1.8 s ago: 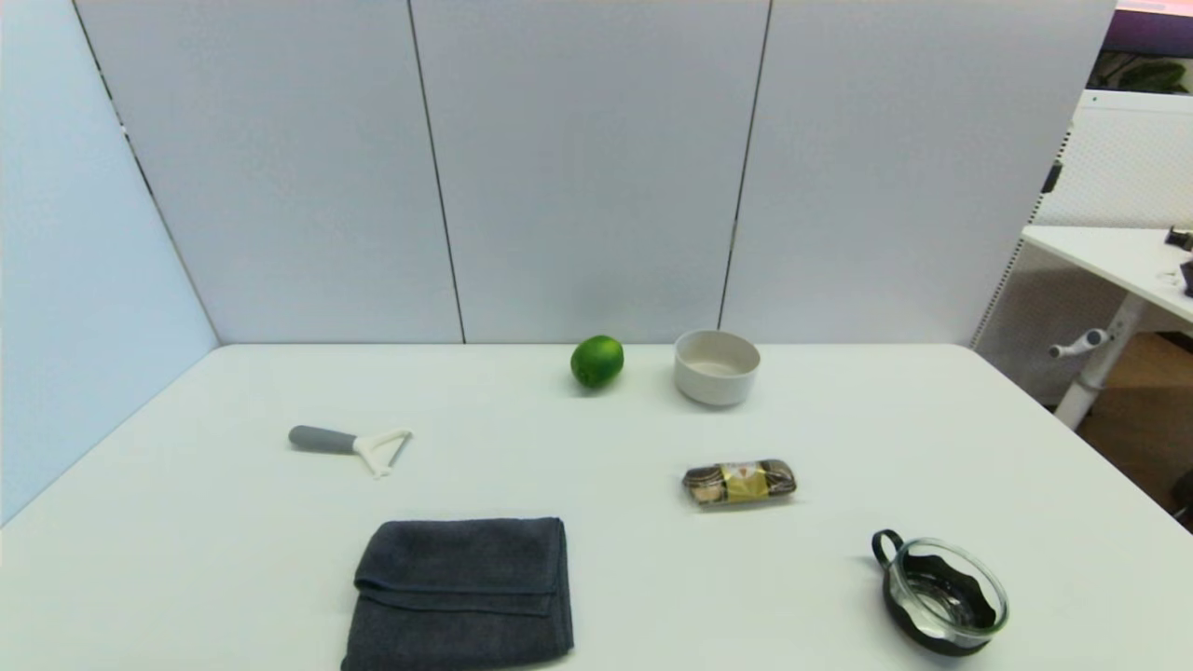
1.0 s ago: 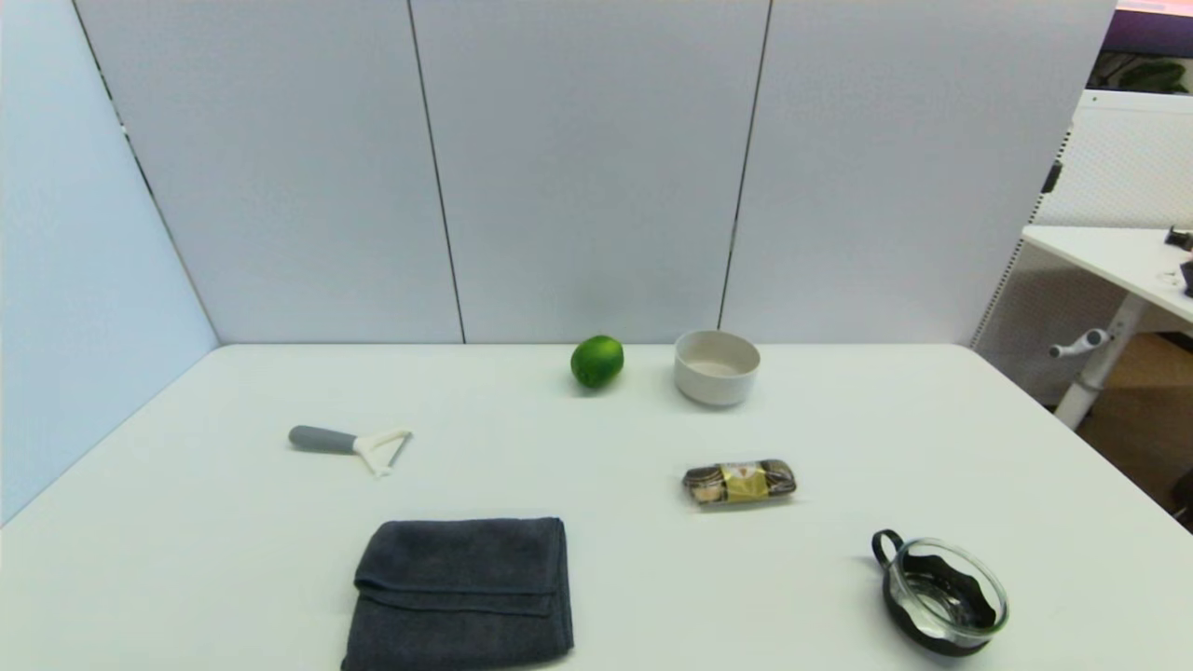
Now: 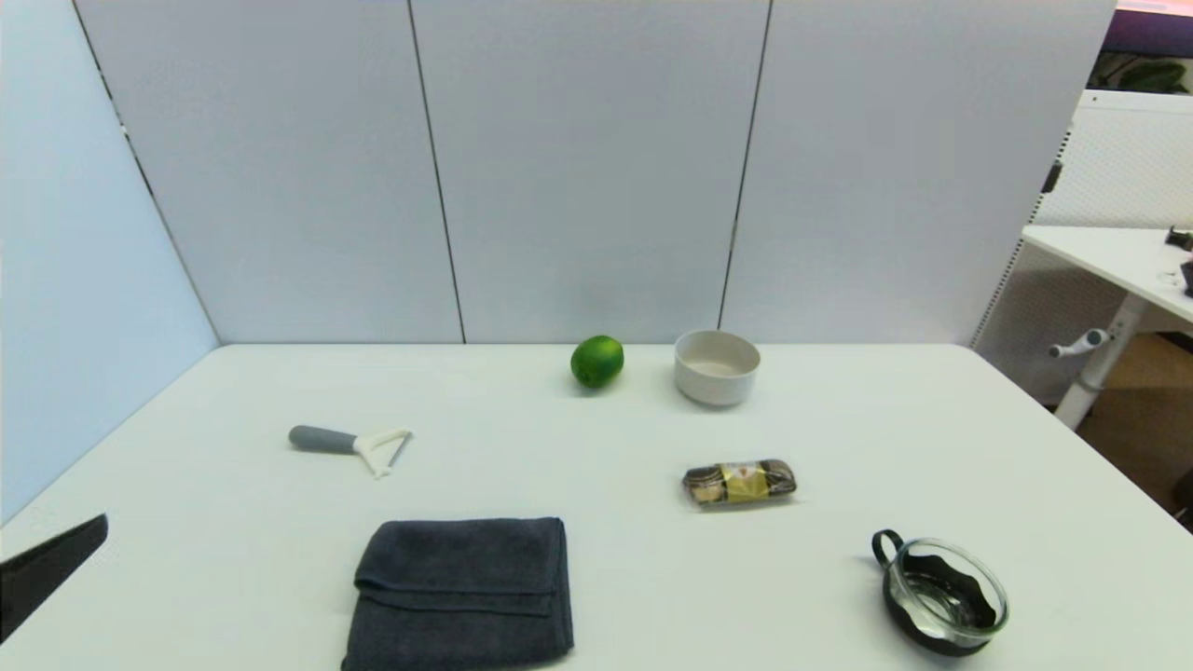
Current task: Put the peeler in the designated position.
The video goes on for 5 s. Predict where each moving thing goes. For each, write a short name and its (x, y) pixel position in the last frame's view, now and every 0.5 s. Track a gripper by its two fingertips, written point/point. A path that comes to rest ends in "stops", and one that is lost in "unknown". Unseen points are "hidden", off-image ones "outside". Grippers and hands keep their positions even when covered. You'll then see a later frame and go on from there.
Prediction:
robot's left gripper: outside/(75, 551) (172, 359)/(288, 376) (256, 374)/(360, 354) (219, 414)/(330, 386) (242, 430)/(346, 401) (262, 449)/(358, 415) (266, 458)/(360, 423) (271, 455)/(362, 420) stops

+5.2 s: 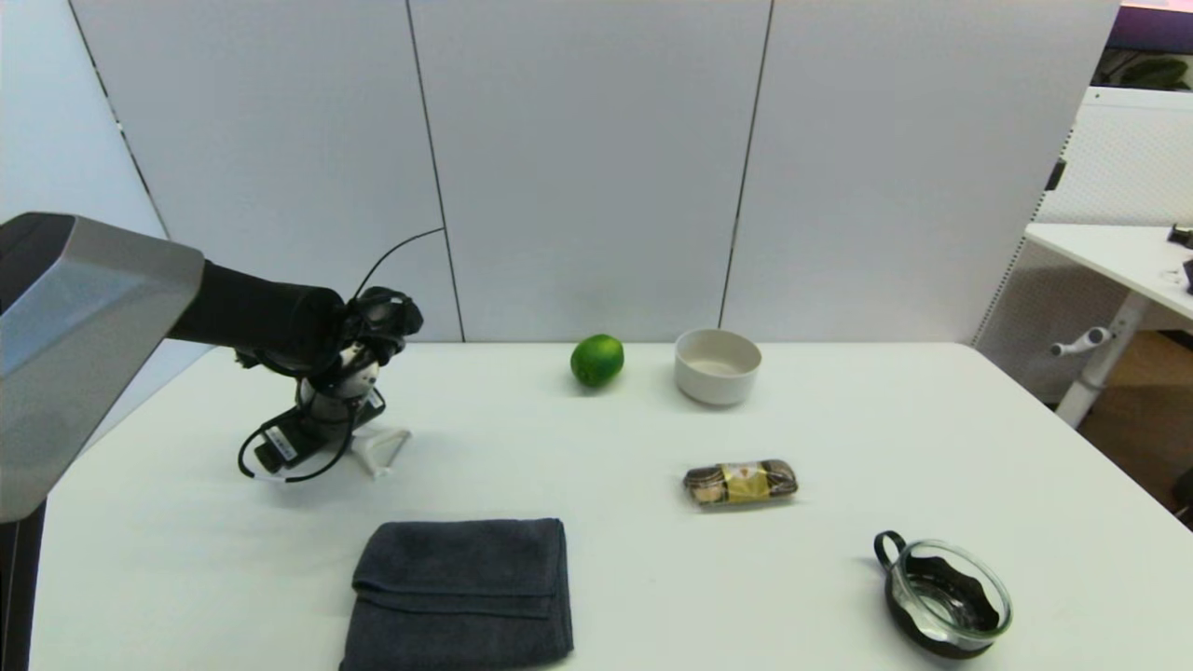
white peeler with gray handle: (351, 445) (350, 446) (341, 455) (349, 425) (356, 395) (438, 393) (522, 393) (621, 406) (695, 397) (719, 407) (718, 419)
robot's left gripper: (277, 461)/(361, 417) (282, 460)/(357, 420) (312, 445)/(331, 434) (311, 437)/(324, 429) (335, 380)/(350, 373) (432, 362)/(447, 362) (551, 372)/(560, 382) (649, 380)/(656, 392) (729, 381)/(737, 393) (753, 389)/(759, 401) (749, 403)/(755, 416)

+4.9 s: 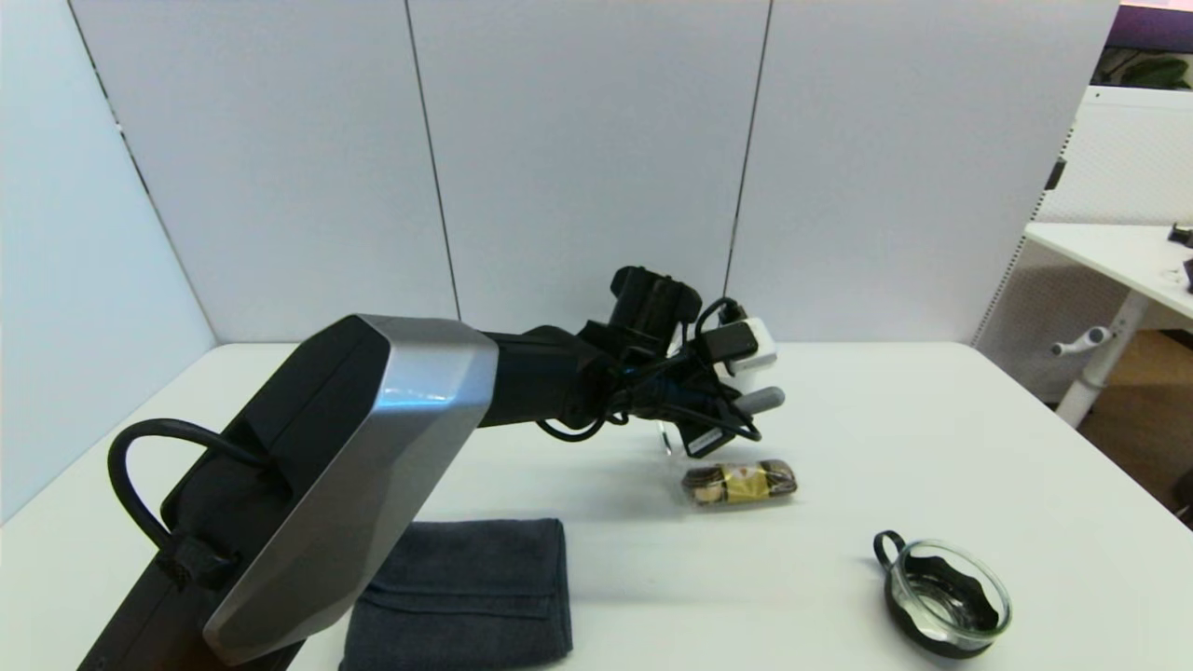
white peeler with gray handle: (719, 417) (714, 425) (705, 430) (698, 436) (694, 438) stops
robot's left gripper: (752, 401)/(758, 413) (743, 411)/(748, 424) (735, 415)/(740, 428) (729, 420)/(733, 432) (728, 424)/(732, 436) (722, 404)/(740, 451) (702, 348)/(729, 415) (600, 252)/(648, 339) (225, 387)/(302, 505) outside/(60, 616) outside

